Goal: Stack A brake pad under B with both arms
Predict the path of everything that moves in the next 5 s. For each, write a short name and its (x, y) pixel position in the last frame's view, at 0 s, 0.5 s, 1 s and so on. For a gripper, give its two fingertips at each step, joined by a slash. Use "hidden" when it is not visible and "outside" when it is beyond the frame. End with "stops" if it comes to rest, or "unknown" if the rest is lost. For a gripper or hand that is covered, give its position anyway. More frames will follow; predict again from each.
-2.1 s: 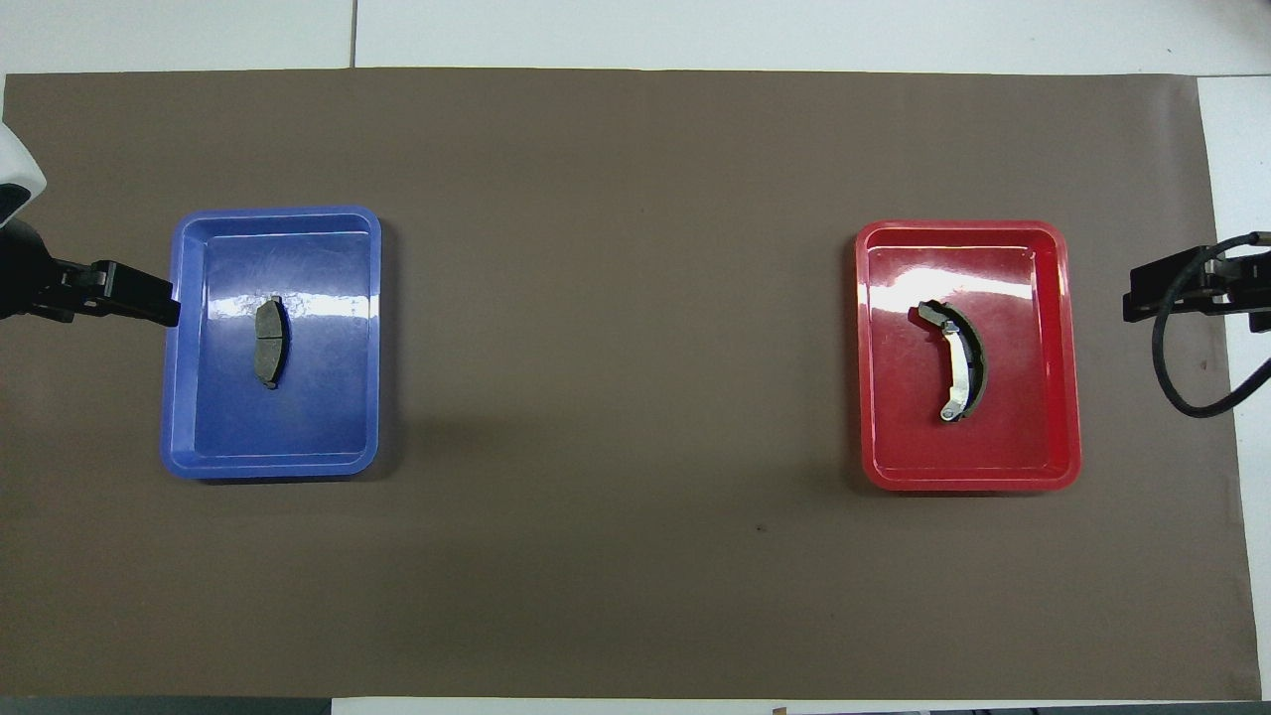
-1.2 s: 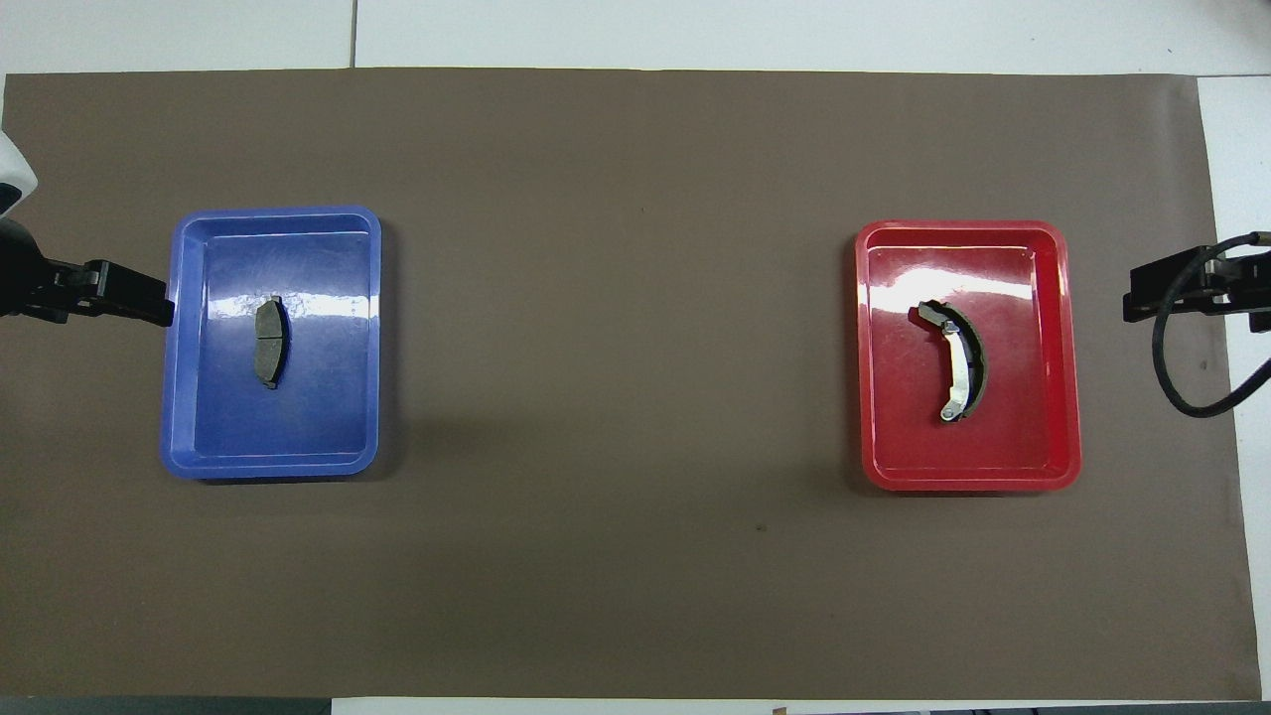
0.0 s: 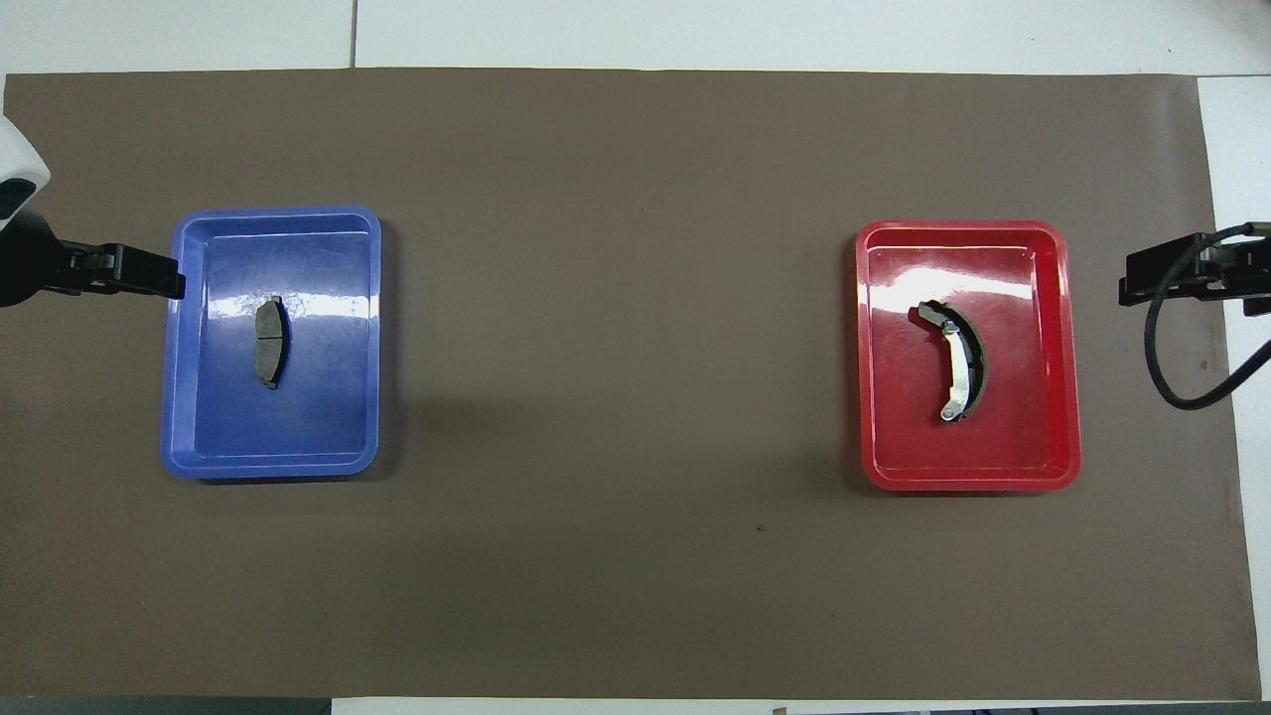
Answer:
small grey brake pad: (270, 342) (270, 342) (270, 342) (270, 342) (267, 337) (299, 311) (435, 309) (568, 350) hidden hidden (655, 353)
curved brake shoe: (955, 360) (955, 360) (955, 360) (955, 360) (955, 360) (955, 360) (955, 360) (959, 354) (973, 335) (955, 323) (878, 322)
robot's left gripper: (167, 281)/(68, 279) (246, 283)/(165, 282) (285, 338)/(215, 340) (291, 346)/(229, 348) (275, 339)/(245, 340) (272, 303)/(241, 303) (461, 305)/(429, 300) (617, 358)/(586, 355) (673, 357)/(644, 357) (675, 344)/(617, 344) (495, 263)/(415, 257)
robot's right gripper: (1250, 300)/(1131, 291) (1179, 302)/(1073, 297) (1078, 310)/(994, 321) (1038, 327)/(966, 341) (1010, 339)/(941, 352) (1000, 342)/(935, 354) (978, 346)/(948, 352) (981, 345)/(951, 350) (993, 326)/(962, 332) (1011, 304)/(978, 310) (940, 303)/(906, 307)

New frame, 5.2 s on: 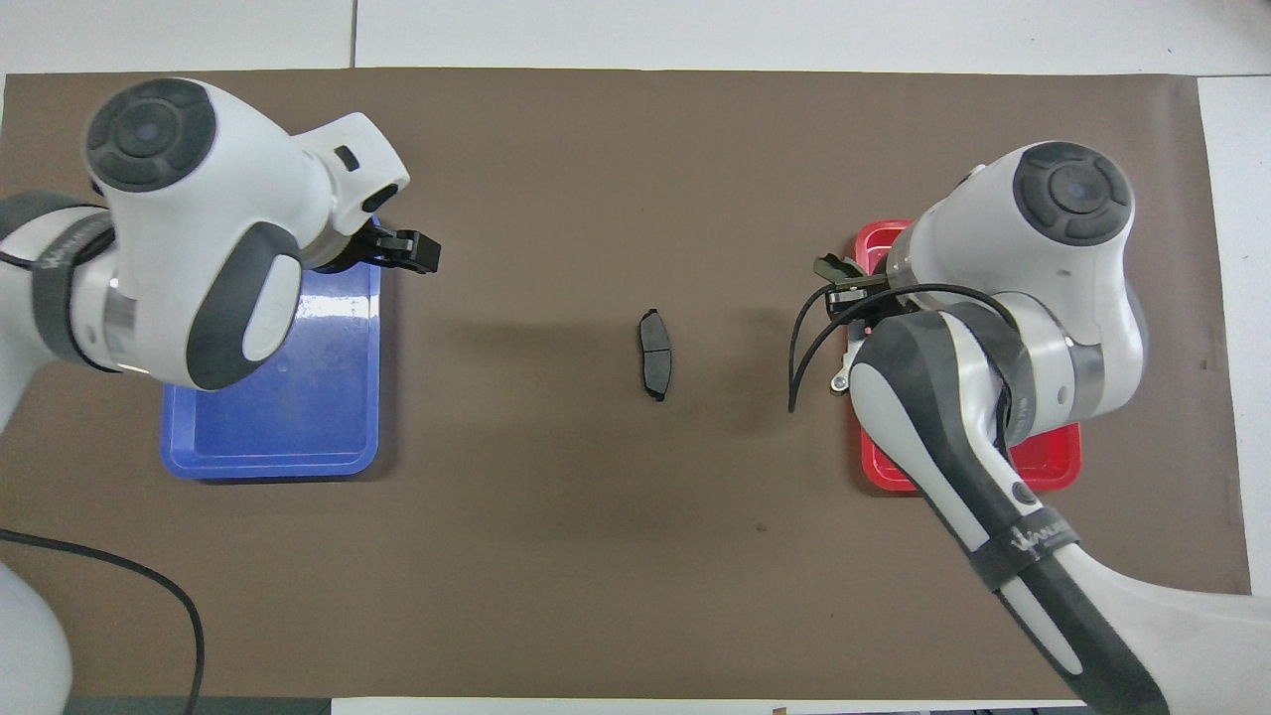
curved brake shoe: (854, 322) (747, 334) (685, 340) (674, 346) (671, 350) (669, 350) (665, 352) stops
robot's left gripper: (415, 256)/(333, 246) (198, 290)/(107, 273) (134, 315)/(35, 300) (124, 326)/(23, 311) (134, 317)/(33, 308) stops
robot's right gripper: (889, 309)/(854, 312) (754, 322)/(720, 324) (708, 325)/(676, 327) (696, 330)/(665, 333) (695, 335)/(665, 339) (693, 335)/(663, 339) (688, 337)/(658, 342) (686, 339)/(653, 344) (730, 323)/(659, 332) (991, 272)/(901, 254) (1192, 309)/(1085, 285)

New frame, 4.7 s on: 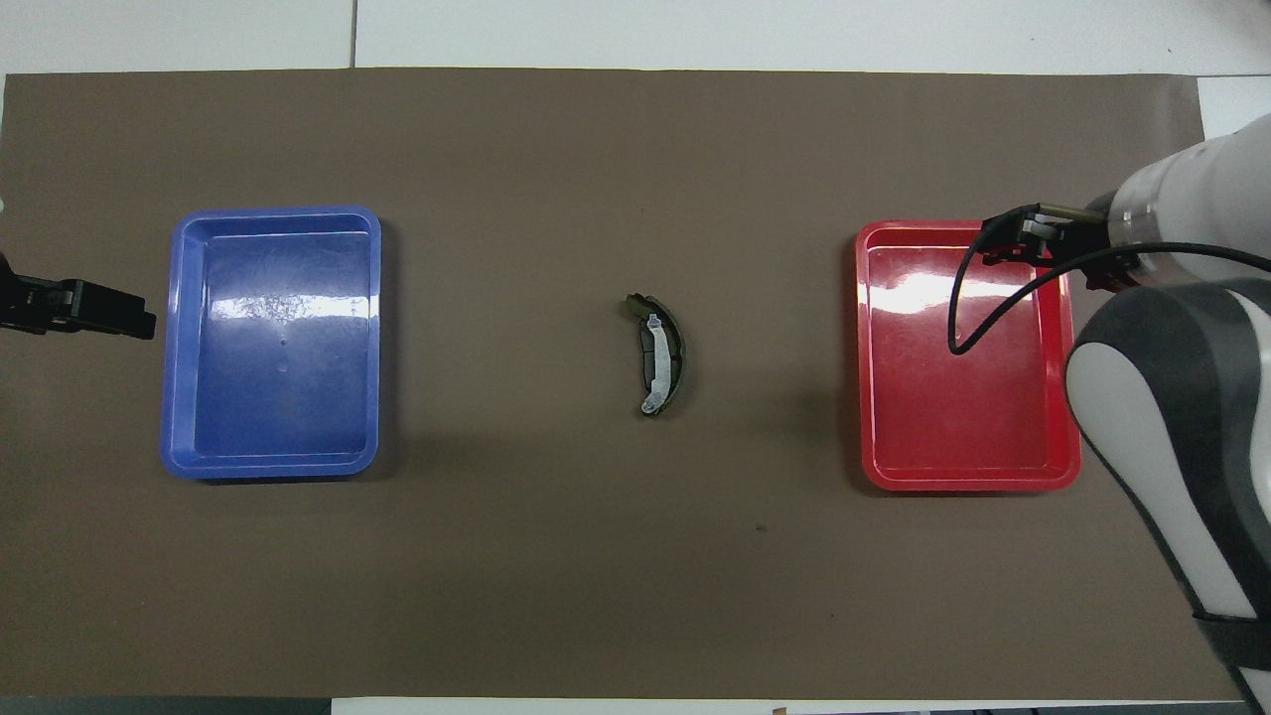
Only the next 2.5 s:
robot's right gripper: (1096, 277)/(999, 255) outside/(1172, 295) outside/(1164, 287) outside/(1159, 306) stops

